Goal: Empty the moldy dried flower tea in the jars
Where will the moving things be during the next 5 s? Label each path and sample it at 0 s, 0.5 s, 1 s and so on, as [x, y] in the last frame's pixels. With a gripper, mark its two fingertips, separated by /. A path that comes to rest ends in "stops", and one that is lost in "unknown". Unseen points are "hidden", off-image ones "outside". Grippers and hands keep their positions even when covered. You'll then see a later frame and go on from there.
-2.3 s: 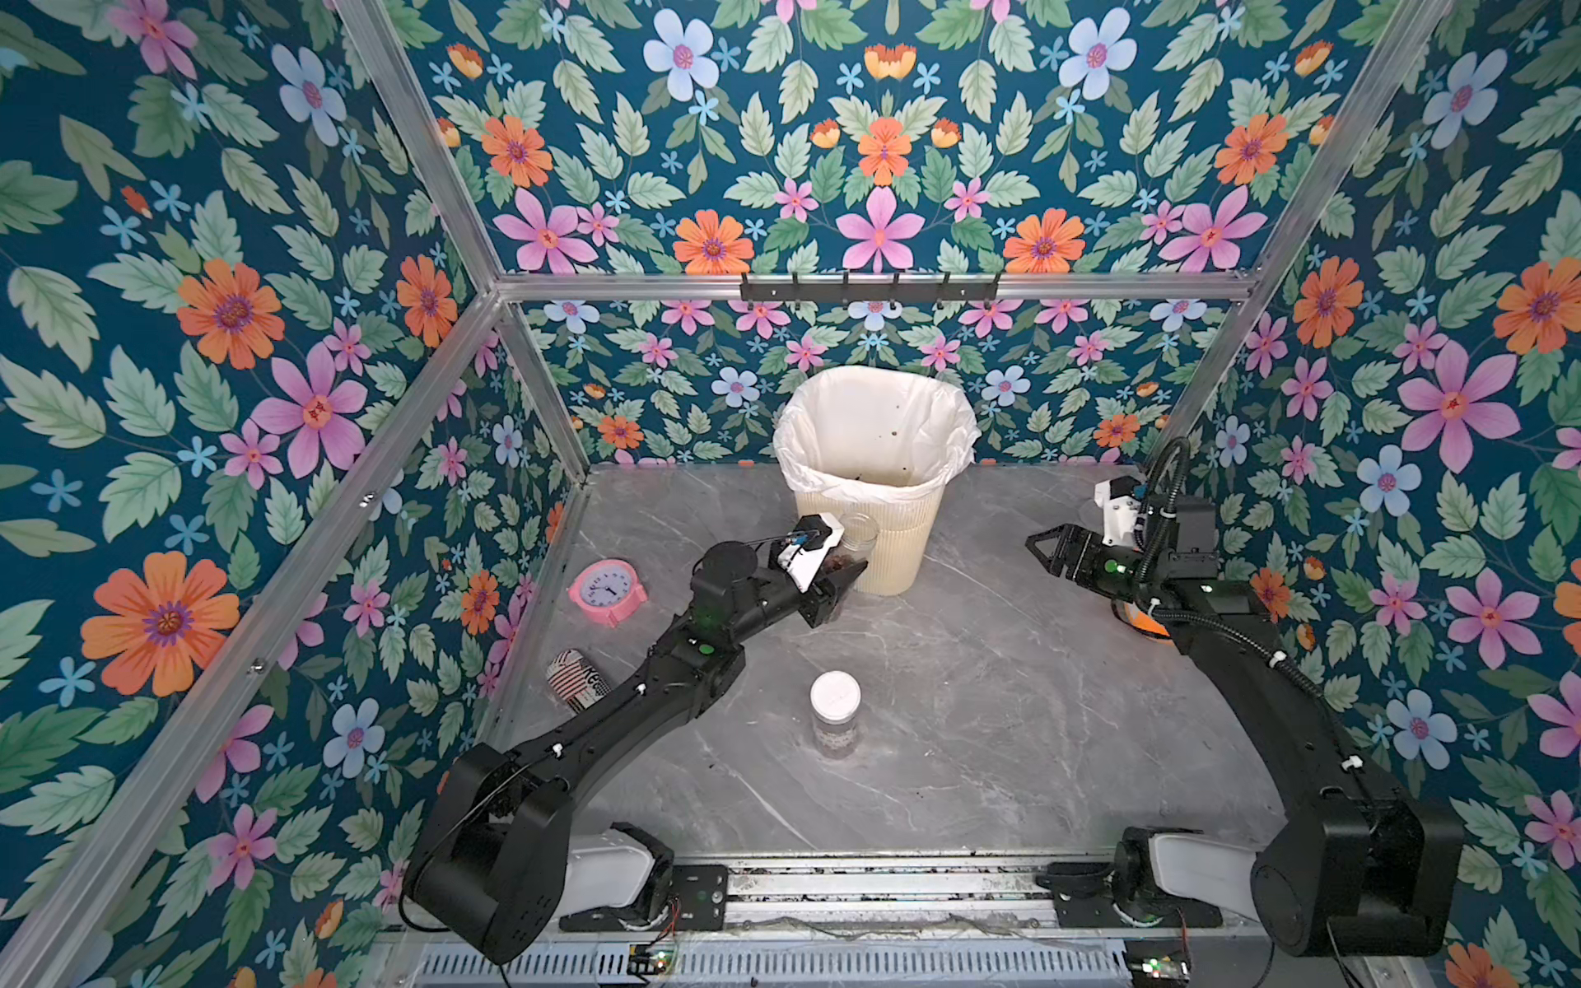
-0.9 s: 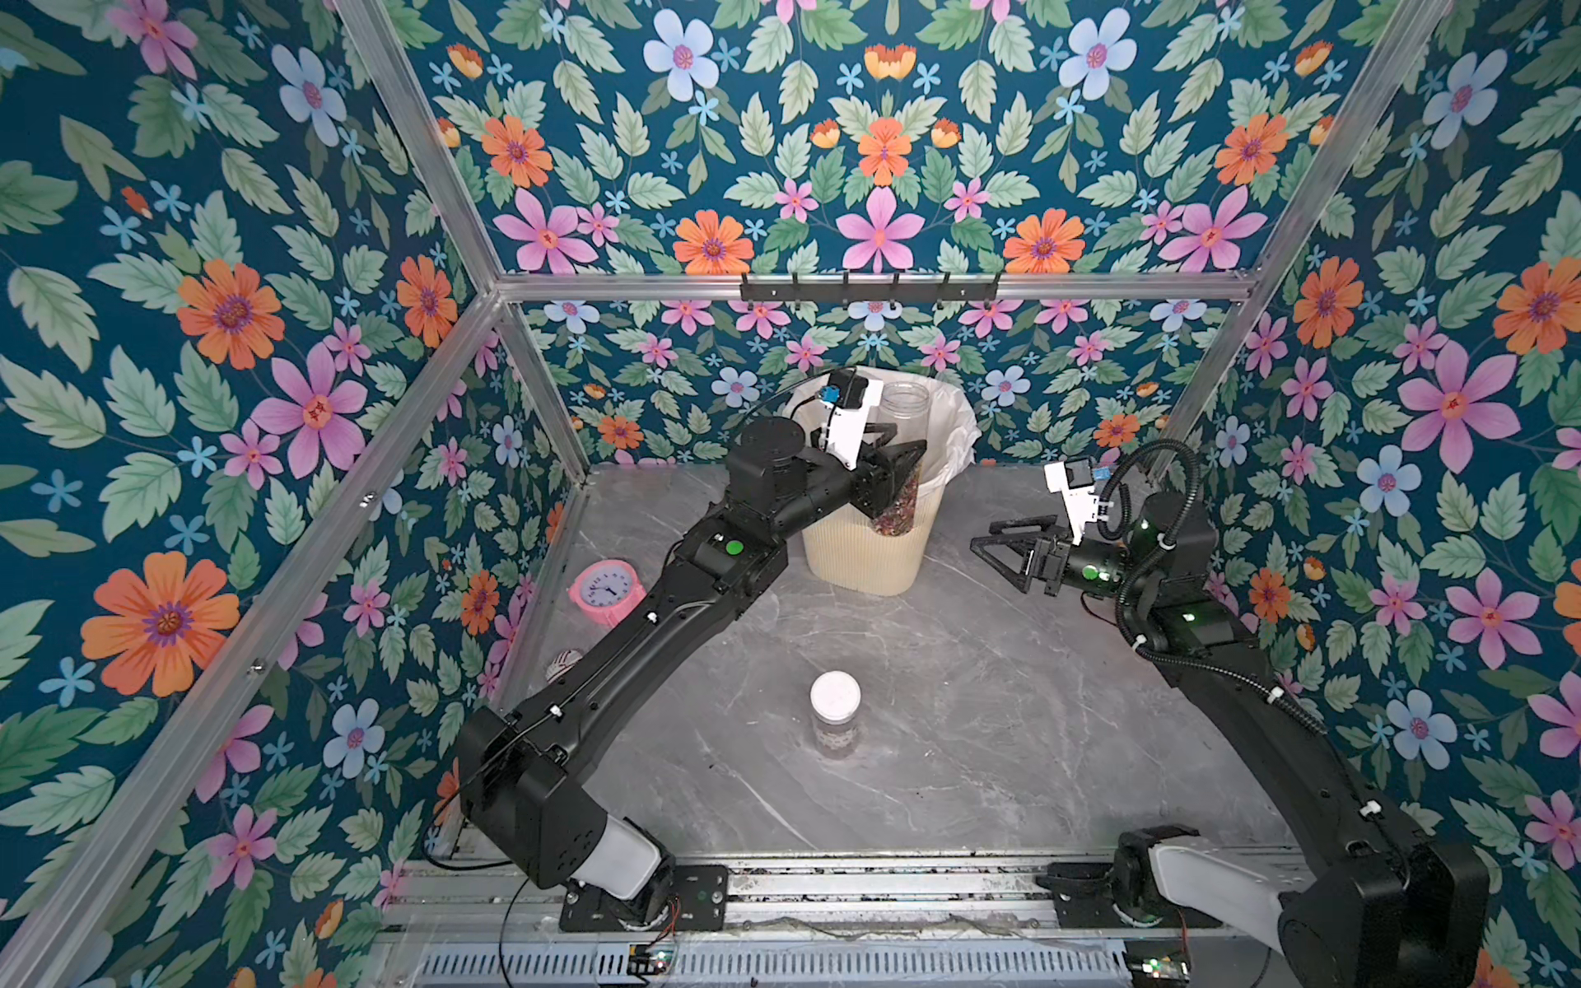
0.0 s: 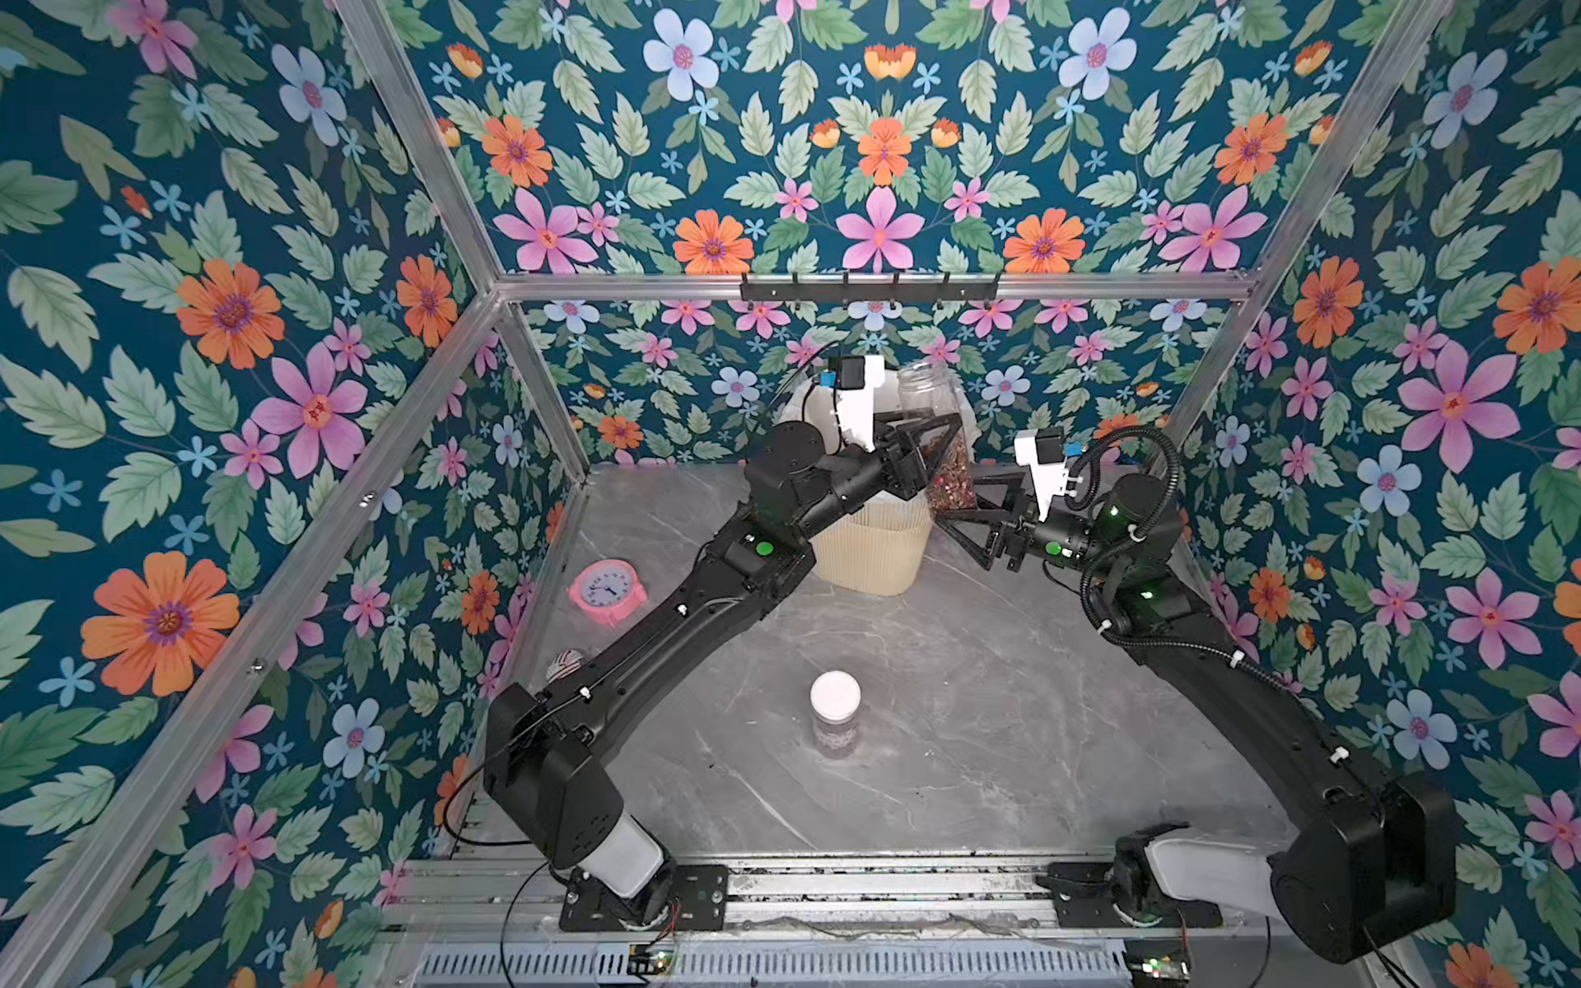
tall clear jar of dark flower tea: [941, 442] [945, 436] [946, 430] [946, 437] [946, 445] [941, 454] [929, 467] [927, 475] [927, 481] stops
robot's left gripper: [933, 412]/[956, 417] [935, 406]/[956, 410] [927, 399]/[954, 403] [872, 385]/[906, 385] [835, 376]/[877, 384] [869, 379]/[889, 391] [880, 422]/[889, 428] [883, 426]/[887, 429] [886, 437]/[887, 438] stops
robot's right gripper: [938, 515]/[956, 485] [941, 497]/[949, 475] [946, 485]/[953, 469] [960, 456]/[968, 448] [960, 469]/[972, 470] [952, 492]/[966, 491] [941, 504]/[955, 500] [941, 510]/[955, 506] stops

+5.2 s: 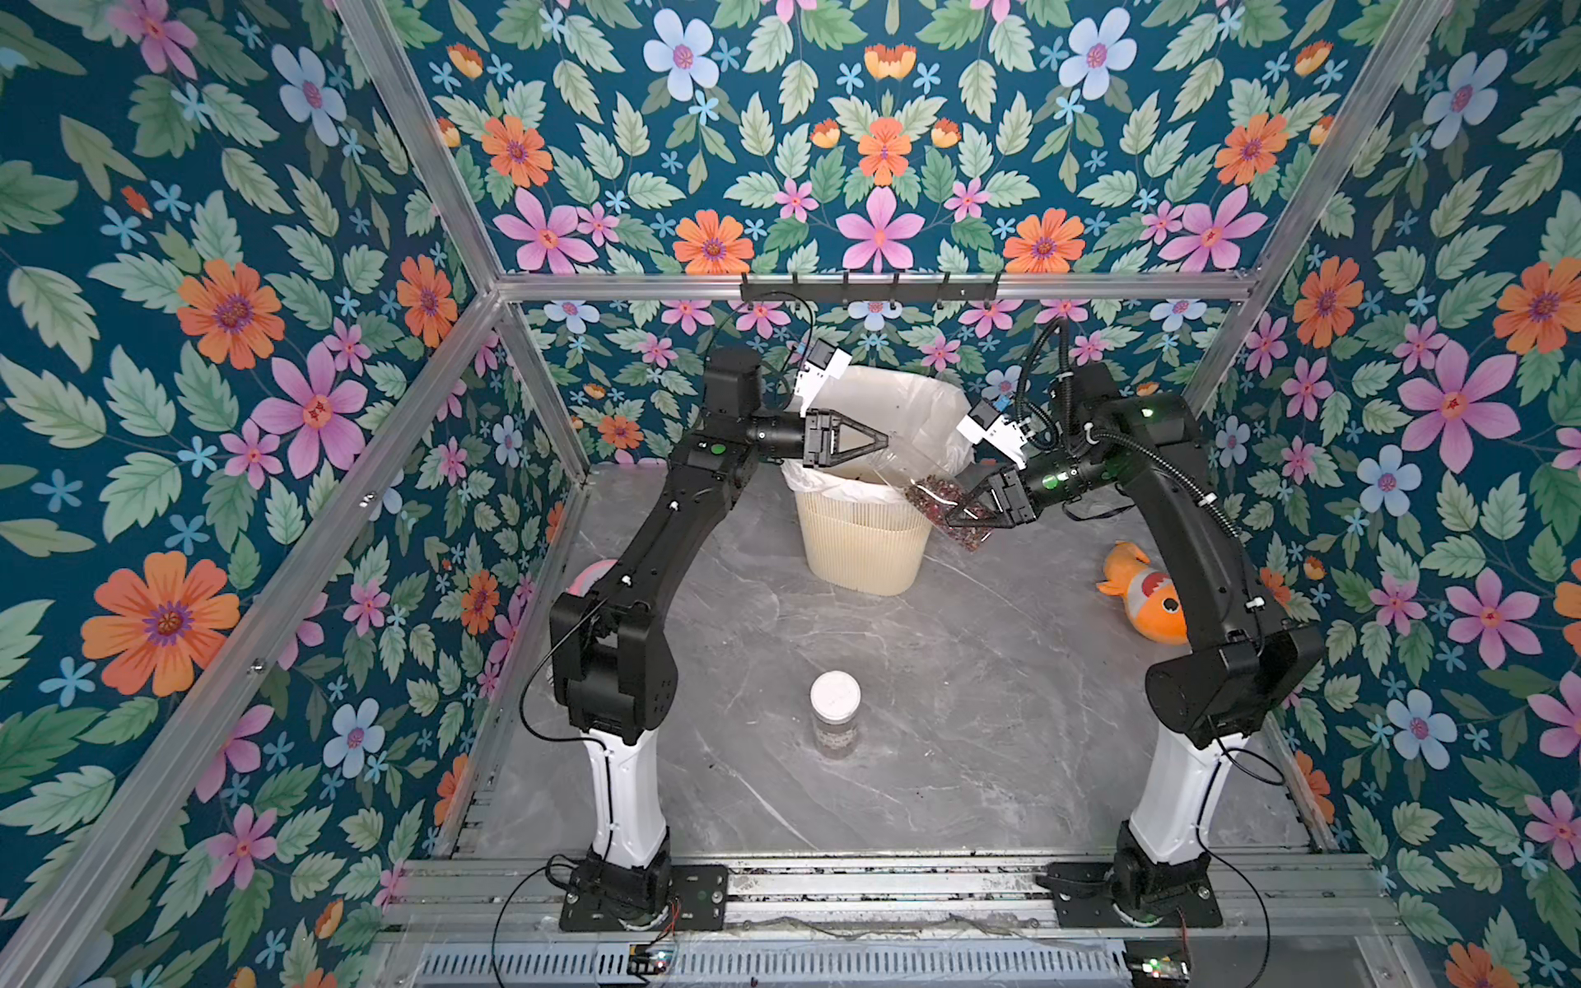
tall clear jar of dark flower tea: [929, 492] [932, 506] [939, 524] [944, 526] [946, 499] [937, 446] [947, 417] [961, 413] stops
robot's left gripper: [888, 439]/[888, 440] [886, 449]/[887, 451] [888, 484]/[888, 485] [894, 479]/[894, 479] [895, 458]/[895, 458] [887, 413]/[888, 413] [893, 399]/[894, 400] [917, 400]/[918, 400] [929, 403]/[929, 404] [923, 403]/[930, 406] [824, 378]/[848, 375]
robot's right gripper: [947, 520]/[955, 514] [946, 521]/[953, 516] [955, 543]/[961, 535] [959, 547]/[966, 533] [959, 536]/[970, 511] [1005, 473]/[1028, 471] [1023, 421]/[1026, 463] [1007, 389]/[990, 437] [1006, 376]/[985, 415] [1002, 378]/[987, 403] [1023, 357]/[1019, 383]

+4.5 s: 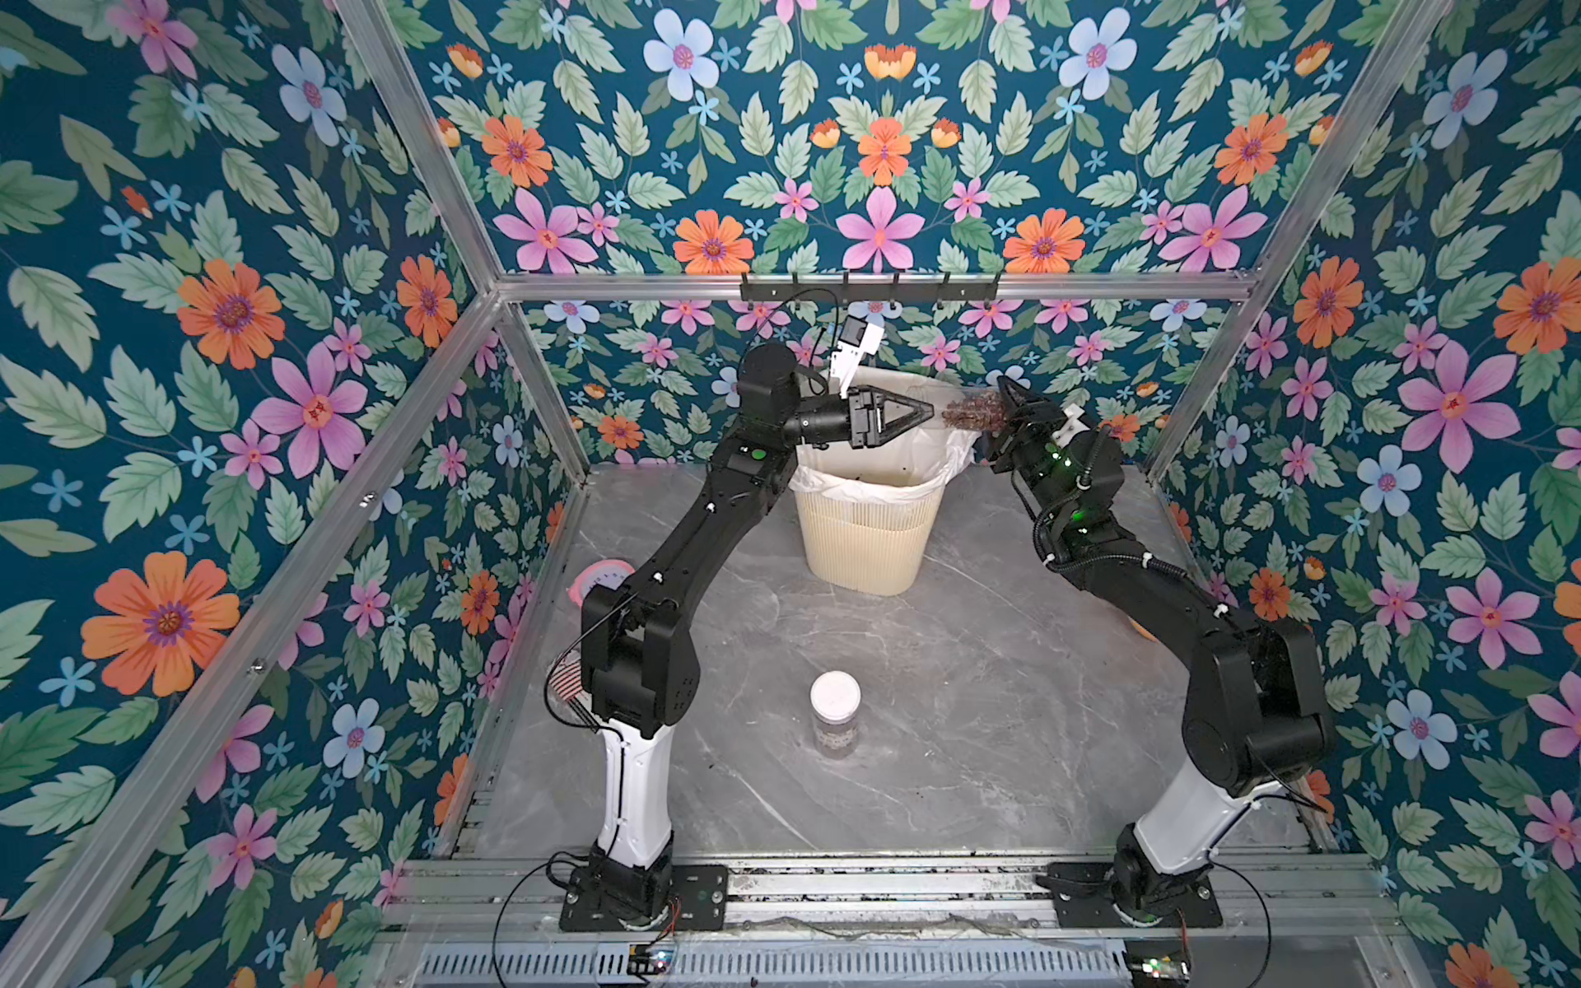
tall clear jar of dark flower tea: [976, 412] [965, 410] [923, 422] [907, 429] [911, 434] [911, 434] [924, 426] [939, 417] [959, 410] stops
robot's left gripper: [923, 403]/[930, 406] [824, 378]/[848, 375] [768, 419]/[799, 411] [767, 439]/[795, 432] [772, 441]/[798, 434] [777, 442]/[801, 434] [775, 440]/[800, 433] [771, 439]/[797, 433] [833, 417]/[855, 416] [886, 411]/[906, 409] [911, 415]/[925, 413]
robot's right gripper: [1002, 378]/[987, 403] [1023, 357]/[1019, 383] [942, 358]/[966, 368] [878, 384]/[911, 371] [890, 381]/[921, 374] [914, 378]/[943, 376] [938, 357]/[968, 357] [963, 352]/[987, 360] [993, 363]/[997, 385] [993, 371]/[983, 395] [994, 373]/[983, 396]

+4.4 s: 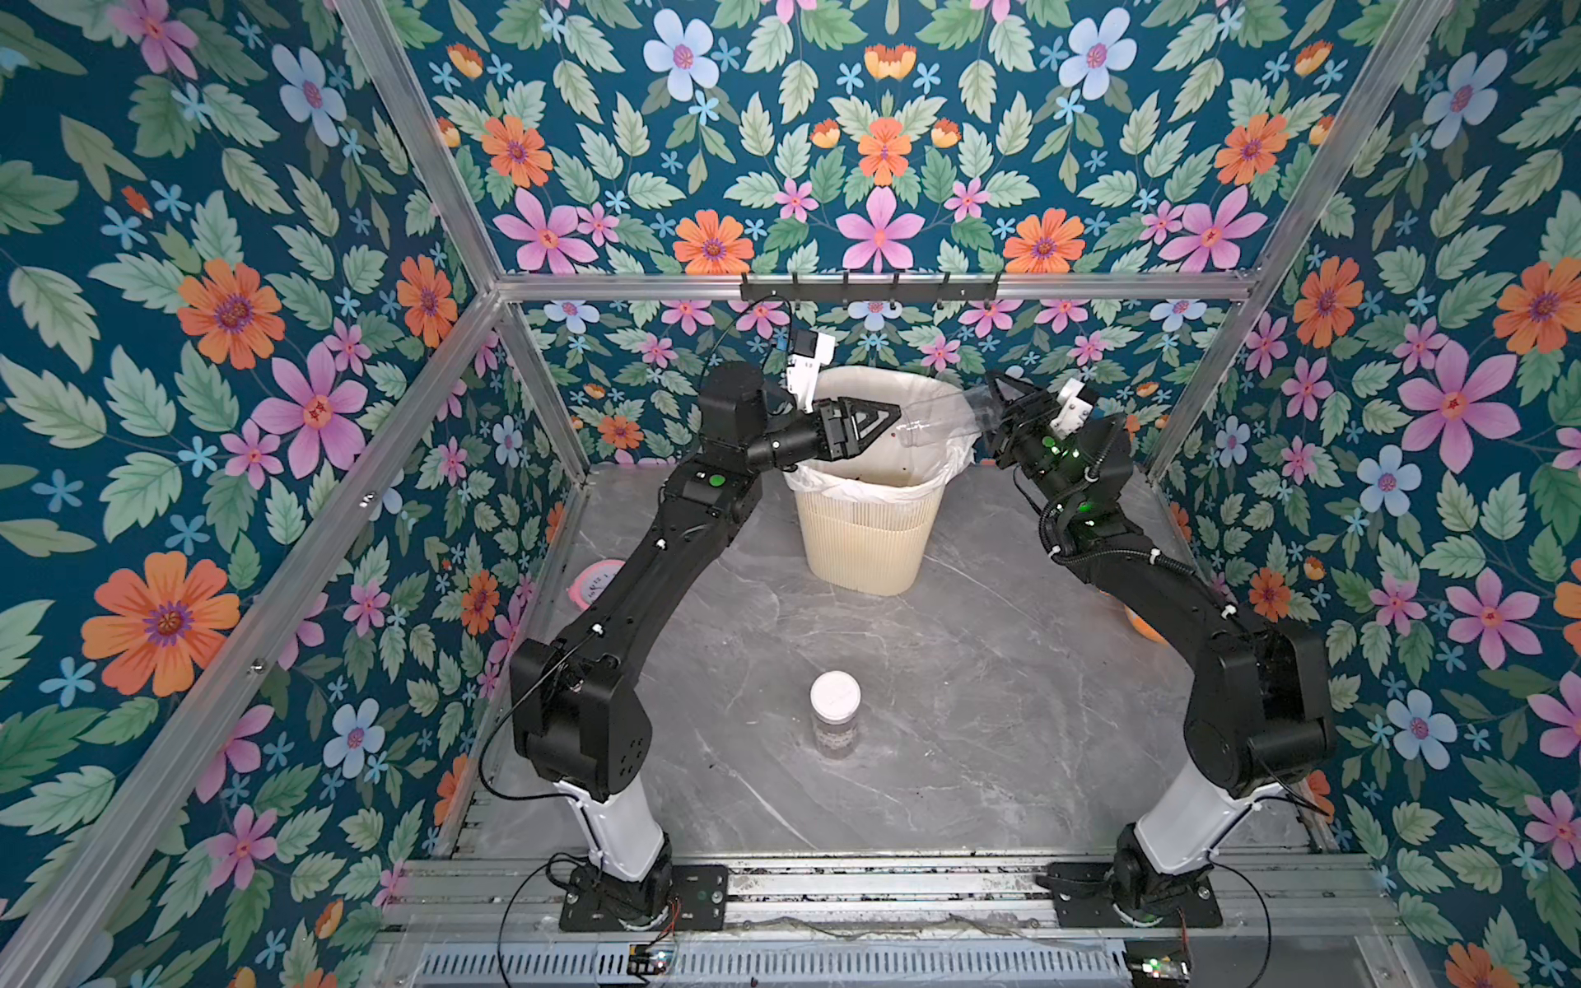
tall clear jar of dark flower tea: [951, 417] [962, 416] [972, 416] [975, 421] [968, 435] [877, 517] [782, 567] [713, 568] [704, 568] [704, 570] hidden
robot's left gripper: [878, 411]/[898, 409] [908, 416]/[924, 413] [929, 417]/[933, 416] [934, 413]/[935, 413] [916, 437]/[917, 437] [881, 528]/[883, 528] [781, 593]/[784, 593] [728, 591]/[731, 591] [724, 588]/[727, 587] [703, 575]/[729, 573] [691, 549]/[728, 546]
robot's right gripper: [991, 372]/[983, 396] [995, 369]/[984, 393] [1002, 369]/[991, 393] [1022, 362]/[1002, 402] [1101, 408]/[1093, 452] [1094, 436]/[1107, 478] [1082, 446]/[1099, 486] [1074, 464]/[1099, 501] [1064, 468]/[1088, 504] stops

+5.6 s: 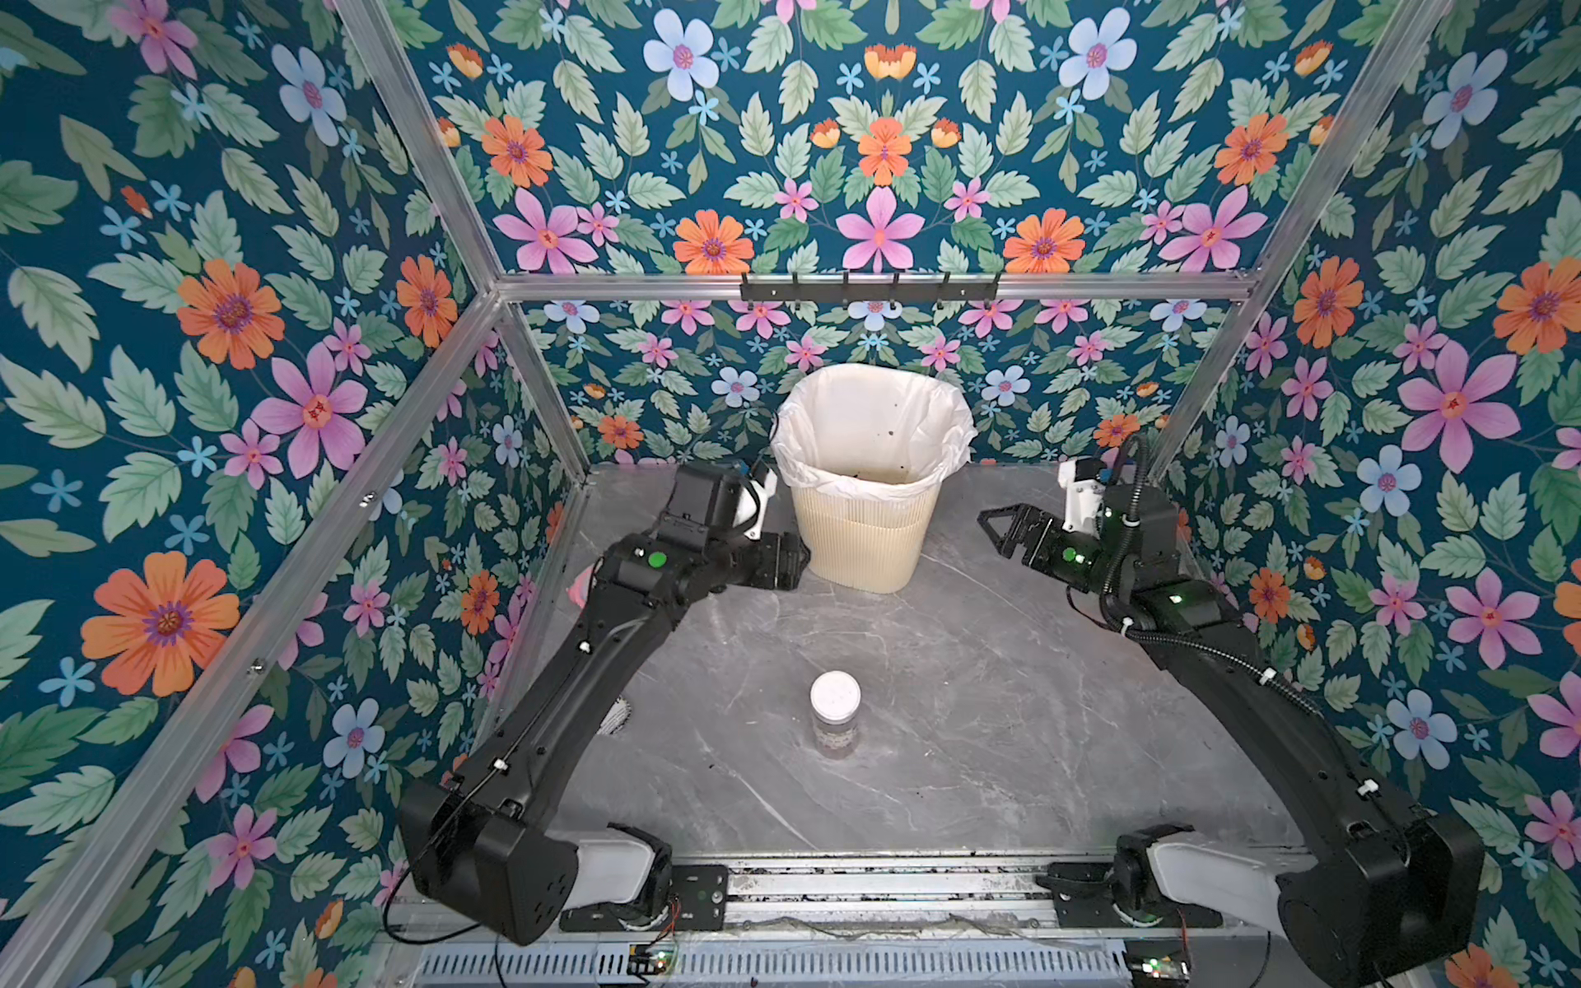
clear tea jar with white lid: [835, 714] [835, 714] [835, 714] [835, 716] [842, 707] [870, 681] [891, 655] [898, 641] [901, 638] [908, 636] [916, 635]
robot's left gripper: [758, 552]/[807, 558] [771, 628]/[815, 634] [739, 655]/[786, 654] [728, 668]/[774, 664] [729, 671]/[778, 667] [765, 643]/[814, 655] [860, 618]/[895, 672] [897, 619]/[923, 675] [901, 628]/[919, 669] stops
robot's right gripper: [980, 517]/[1021, 535] [910, 613]/[955, 609] [832, 681]/[883, 656] [806, 712]/[856, 679] [817, 714]/[852, 690] [864, 669]/[900, 656] [905, 626]/[933, 625] [902, 619]/[927, 620] [903, 619]/[927, 622] [908, 608]/[937, 611] [917, 609]/[939, 610]

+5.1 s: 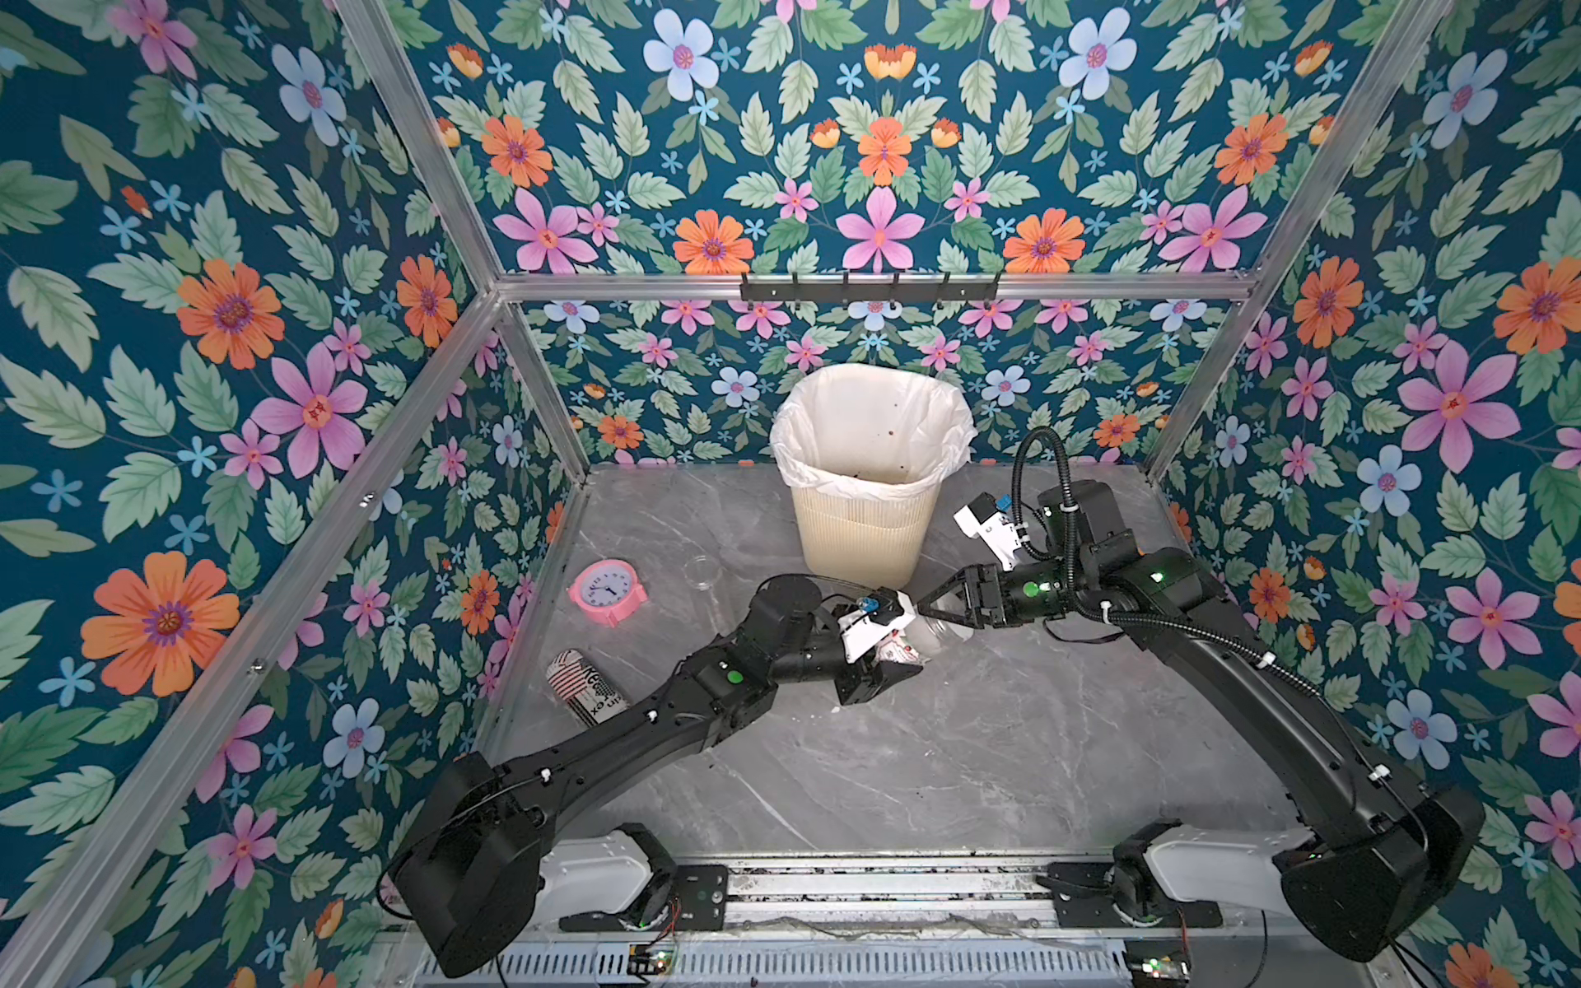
clear tea jar with white lid: [917, 635] [907, 637] [909, 637] [919, 643] [907, 628] [892, 610] [894, 610] [904, 633] [911, 640] [899, 621] [888, 609]
robot's left gripper: [905, 631]/[919, 667] [902, 633]/[916, 666] [904, 635]/[917, 669] [919, 659]/[924, 693] [898, 629]/[911, 663] [880, 607]/[898, 639] [882, 611]/[899, 644] [897, 633]/[910, 668] [917, 659]/[923, 695] [889, 618]/[906, 650] [873, 605]/[894, 636]
robot's right gripper: [919, 609]/[941, 610] [926, 613]/[952, 612] [931, 621]/[950, 617] [949, 656]/[959, 626] [936, 597]/[965, 589] [915, 585]/[943, 592] [913, 583]/[937, 589] [929, 612]/[942, 606] [957, 656]/[958, 610] [932, 574]/[967, 575] [901, 568]/[933, 574]

